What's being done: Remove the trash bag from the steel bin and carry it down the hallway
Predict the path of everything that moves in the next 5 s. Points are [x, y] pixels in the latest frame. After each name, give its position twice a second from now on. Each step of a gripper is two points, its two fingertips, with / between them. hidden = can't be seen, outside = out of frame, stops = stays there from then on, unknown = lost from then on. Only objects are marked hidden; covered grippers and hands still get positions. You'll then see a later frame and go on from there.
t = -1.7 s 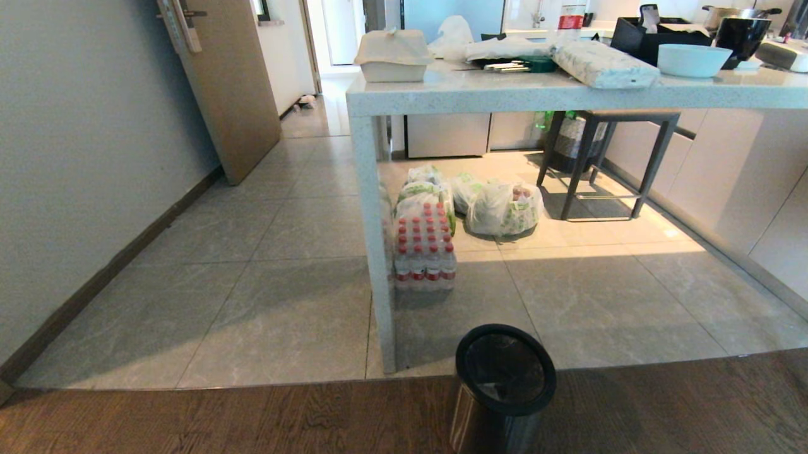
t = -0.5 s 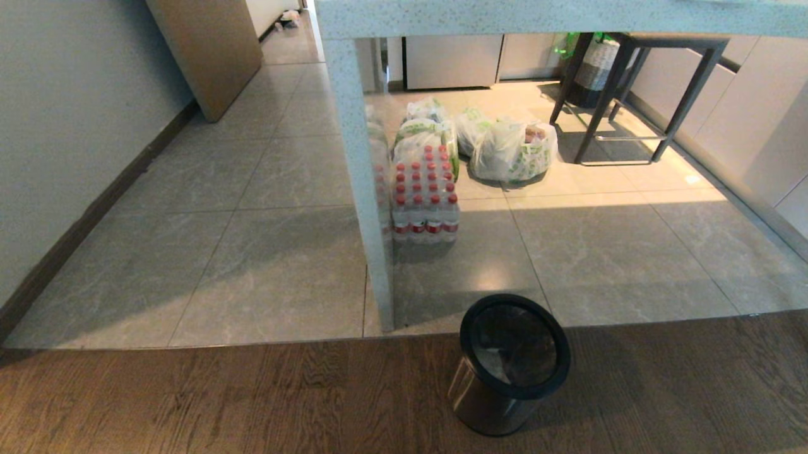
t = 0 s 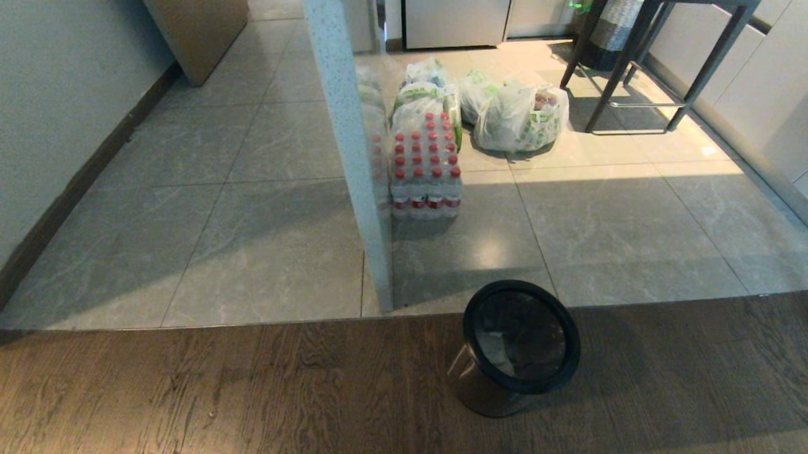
steel bin shell with black rim: [514, 348] [516, 342] [518, 339] [518, 339] [518, 339] [518, 339] [518, 339] [518, 339] [520, 338] [521, 333] [528, 320]
robot's right gripper: outside outside outside [656, 266]/[658, 265] [497, 316]/[523, 302] [491, 352]/[518, 315] [475, 362]/[504, 322] [465, 356]/[497, 317] [470, 347]/[483, 333] [474, 337]/[484, 325] [501, 335]/[507, 325]

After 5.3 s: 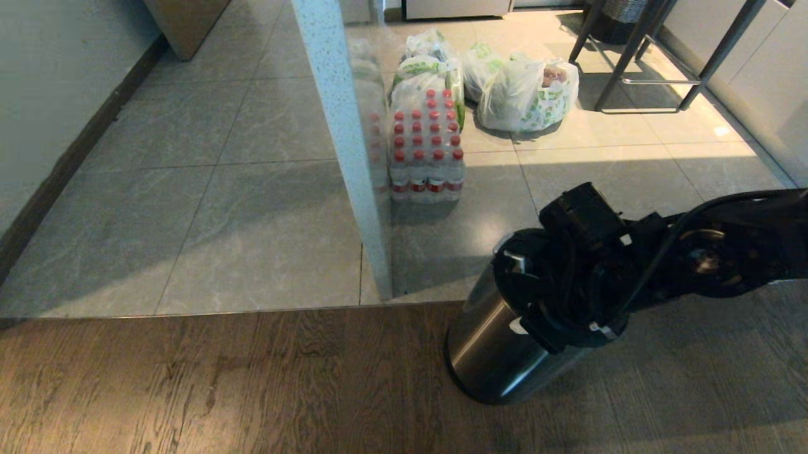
steel bin shell with black rim: [534, 313] [573, 300] [612, 286] [648, 277] [679, 276] [709, 274] [703, 282] [678, 295] [669, 299] stops
robot's right gripper: [513, 325]/[519, 314] [565, 318]/[571, 305] [619, 307]/[626, 291] [675, 284]/[683, 267] [737, 251]/[750, 238] [743, 237]/[759, 231] [691, 250]/[704, 248] [655, 269]/[666, 268] [645, 279]/[659, 277] [639, 266]/[677, 262] [654, 293]/[656, 292]

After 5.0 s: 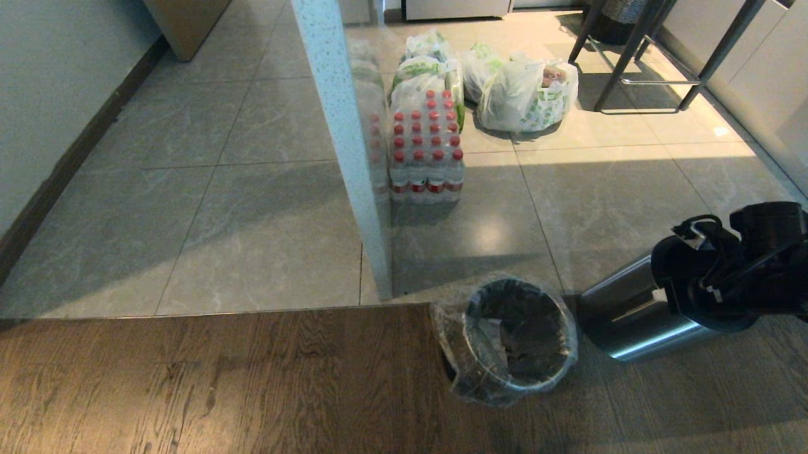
robot's right gripper: [654, 293]/[656, 292] [612, 314]/[613, 314] [578, 314]/[579, 314] [557, 312]/[572, 309] [545, 311]/[574, 306] [546, 307]/[566, 303] [555, 307]/[557, 307] [557, 302]/[558, 301] [560, 294]/[561, 293] [561, 302]/[562, 302] [585, 311]/[586, 311]

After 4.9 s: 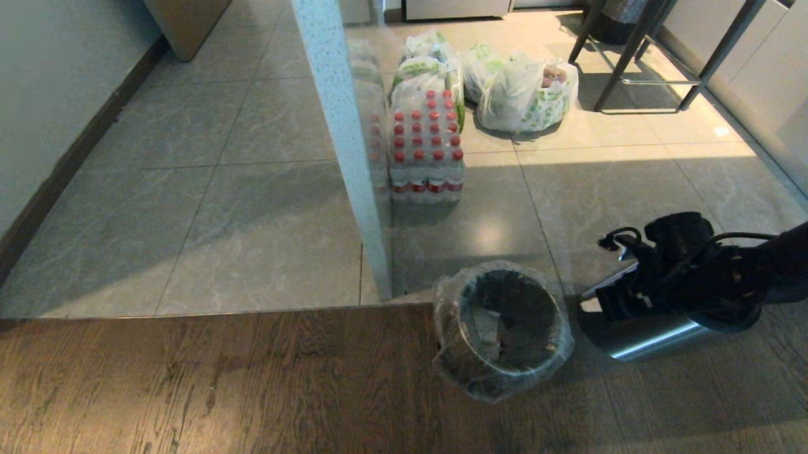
robot's right gripper: [582, 307]/[583, 306] [583, 319]/[584, 319] [569, 296]/[570, 296] [566, 291]/[568, 291] [557, 292]/[580, 299] [547, 283]/[576, 294] [546, 289]/[565, 296] [554, 294]/[555, 294] [557, 288]/[558, 289] [557, 298]/[558, 298] [540, 302]/[541, 302]

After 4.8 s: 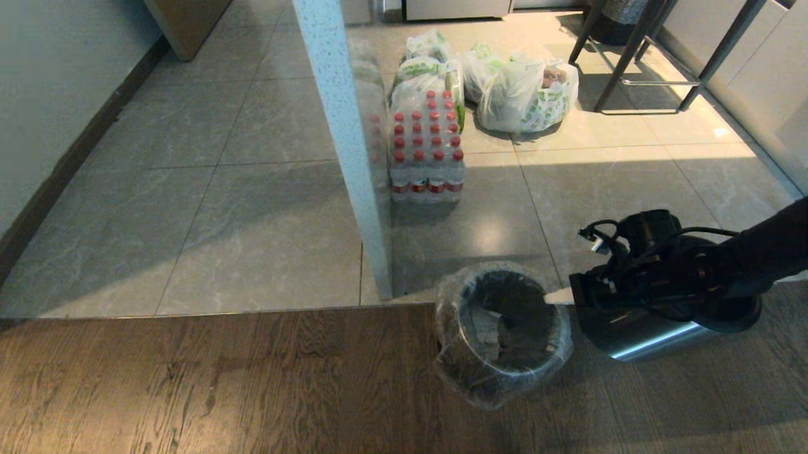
robot's right gripper: [548, 299]/[549, 299] [540, 311]/[541, 311] [548, 313]/[549, 313] [566, 323]/[567, 322] [600, 332]/[601, 332] [605, 353]/[606, 353] [584, 338]/[585, 338] [577, 353]/[578, 353] [568, 350]/[569, 350] [570, 347]/[572, 347] [578, 363]/[595, 346]

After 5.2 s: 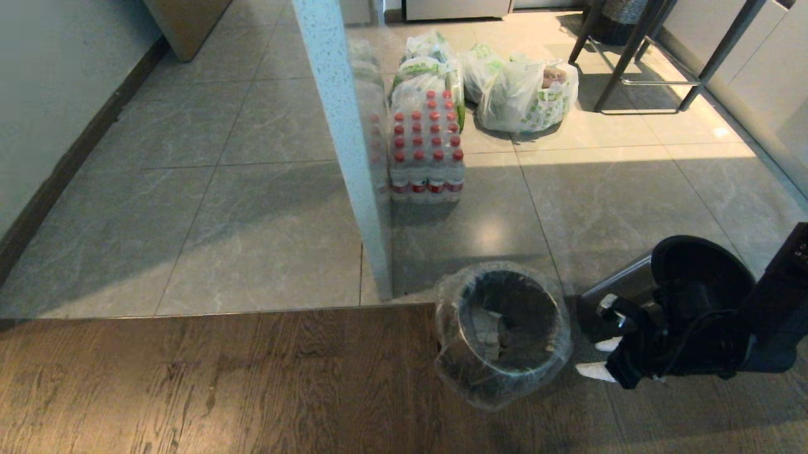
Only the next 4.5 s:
robot's right gripper: [580, 370]/[598, 346] [578, 391]/[592, 359] [562, 382]/[575, 346] [554, 373]/[569, 337] [556, 358]/[562, 343] [565, 354]/[565, 353] [582, 356]/[582, 355] [585, 363]/[591, 351] [562, 356]/[575, 332] [561, 370]/[577, 342]

